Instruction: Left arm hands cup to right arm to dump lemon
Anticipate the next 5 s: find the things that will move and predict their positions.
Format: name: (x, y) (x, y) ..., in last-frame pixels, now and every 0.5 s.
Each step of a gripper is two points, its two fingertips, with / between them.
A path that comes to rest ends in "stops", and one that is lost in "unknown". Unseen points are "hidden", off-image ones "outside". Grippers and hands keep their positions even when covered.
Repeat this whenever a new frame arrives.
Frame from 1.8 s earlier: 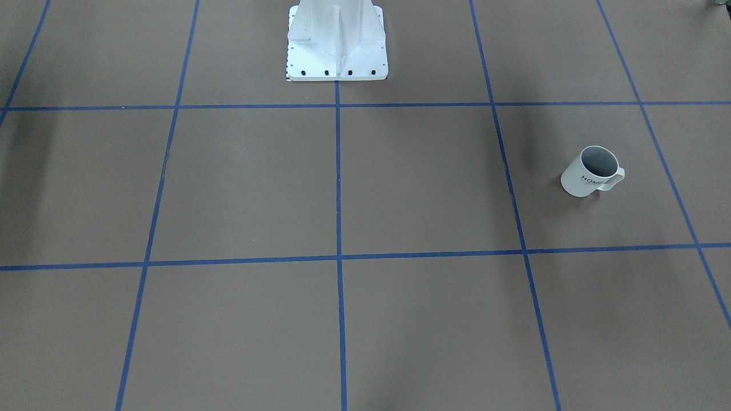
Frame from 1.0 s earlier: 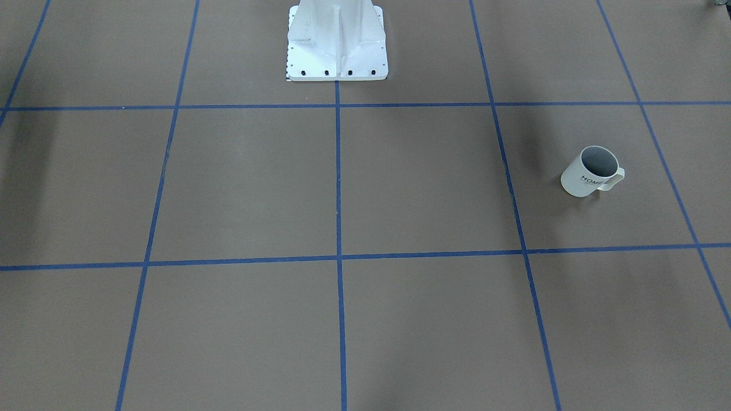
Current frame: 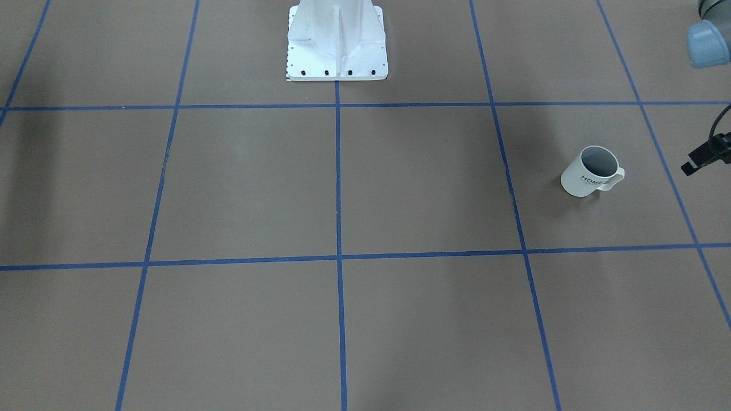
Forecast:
white mug: (591, 171) (591, 171) (591, 171) (591, 171) (591, 171) (590, 171) (589, 171) (589, 171) (588, 169) (589, 171) (597, 186)
robot's left gripper: (720, 161)/(684, 171) (664, 140)/(634, 156) (636, 142)/(608, 159) (630, 143)/(602, 161) (623, 145)/(598, 161) (620, 152)/(597, 166) (614, 157)/(597, 167) (604, 161)/(603, 162) (596, 153)/(595, 154) (606, 159)/(605, 160) (620, 177)/(618, 178)

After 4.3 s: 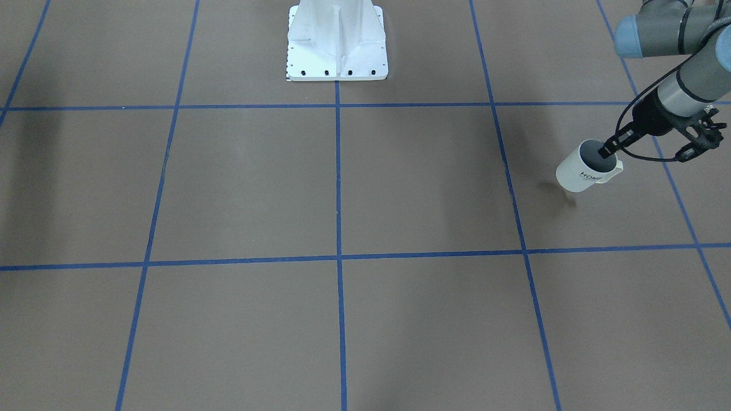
white mug: (587, 167) (594, 181) (597, 195) (557, 201) (519, 200) (481, 200) (441, 204) (400, 203) (358, 181) (342, 170) (332, 162)
yellow-green lemon: hidden hidden hidden hidden hidden (473, 207) (433, 211) (393, 210) (351, 187) (335, 176) (327, 168)
robot's left gripper: (603, 155)/(602, 156) (615, 171)/(614, 172) (609, 181)/(607, 183) (575, 184)/(573, 185) (549, 186)/(547, 187) (497, 181)/(495, 182) (438, 185)/(436, 186) (418, 189)/(416, 190) (380, 167)/(377, 168) (363, 157)/(361, 158) (351, 148)/(349, 149)
robot's right gripper: outside outside outside (7, 191)/outside (141, 203)/(88, 234) (215, 189)/(170, 224) (283, 159)/(244, 193) (310, 129)/(276, 166) (322, 122)/(289, 160) (322, 126)/(288, 164) (321, 129)/(288, 166)

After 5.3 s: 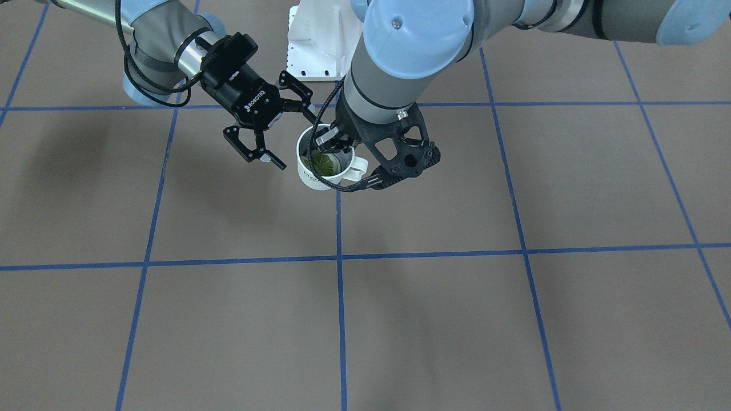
white mug: (327, 158) (320, 152) (314, 147) (310, 145) (309, 144) (308, 143) (306, 143) (301, 147) (267, 165) (190, 200) (69, 227)
yellow-green lemon: (322, 164) (316, 159) (311, 154) (308, 151) (307, 151) (305, 150) (304, 150) (300, 154) (266, 171) (189, 205) (67, 232)
robot's left gripper: (347, 144)/(345, 145) (341, 136)/(338, 137) (333, 127)/(331, 128) (330, 125)/(328, 126) (328, 124)/(326, 124) (327, 122)/(325, 123) (327, 122)/(320, 124) (347, 114)/(298, 129) (353, 117)/(302, 133) (360, 122)/(308, 138) (363, 123)/(311, 140)
robot's right gripper: (321, 129)/(287, 167) (325, 133)/(291, 170) (326, 133)/(291, 171) (325, 133)/(291, 171) (325, 133)/(291, 171) (327, 134)/(294, 169) (326, 135)/(295, 170) (323, 137)/(291, 172) (304, 155)/(270, 188) (225, 196)/(184, 225) (115, 225)/(64, 246)

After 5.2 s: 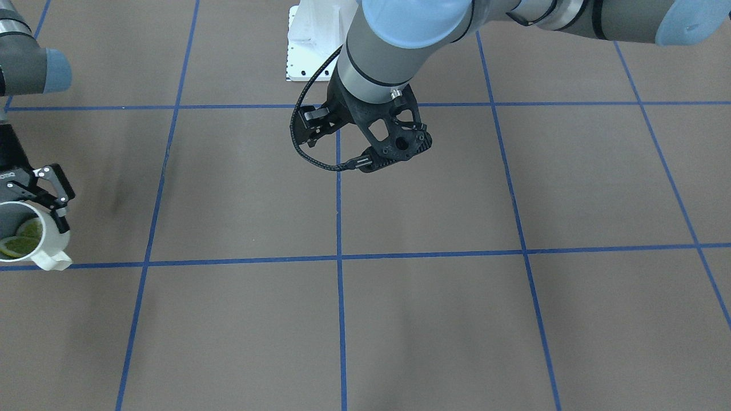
robot's left gripper: (363, 122)/(311, 139) (363, 120)/(312, 137) (373, 117)/(322, 133) (378, 117)/(328, 133) (381, 113)/(331, 130) stops
robot's right gripper: (67, 233)/(12, 250) outside outside outside outside outside outside outside outside outside outside

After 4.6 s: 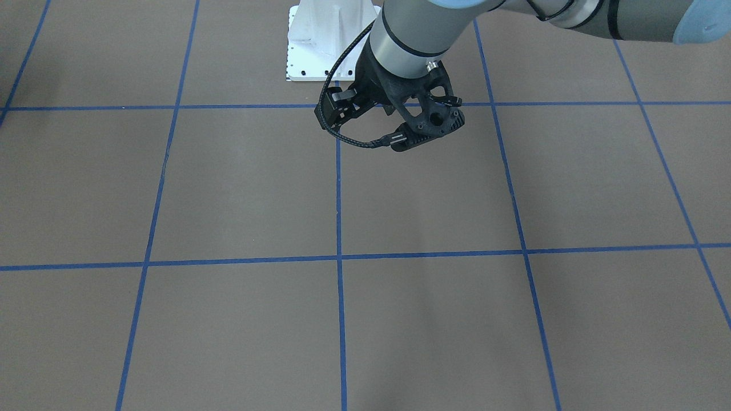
robot's left gripper: (384, 111)/(334, 127) (385, 111)/(334, 128) (385, 111)/(334, 128) (385, 111)/(335, 128) (386, 112)/(335, 129) (388, 115)/(338, 132) (390, 117)/(339, 134) (389, 117)/(338, 133) (389, 118)/(338, 134) (390, 120)/(339, 137) (393, 123)/(342, 140)

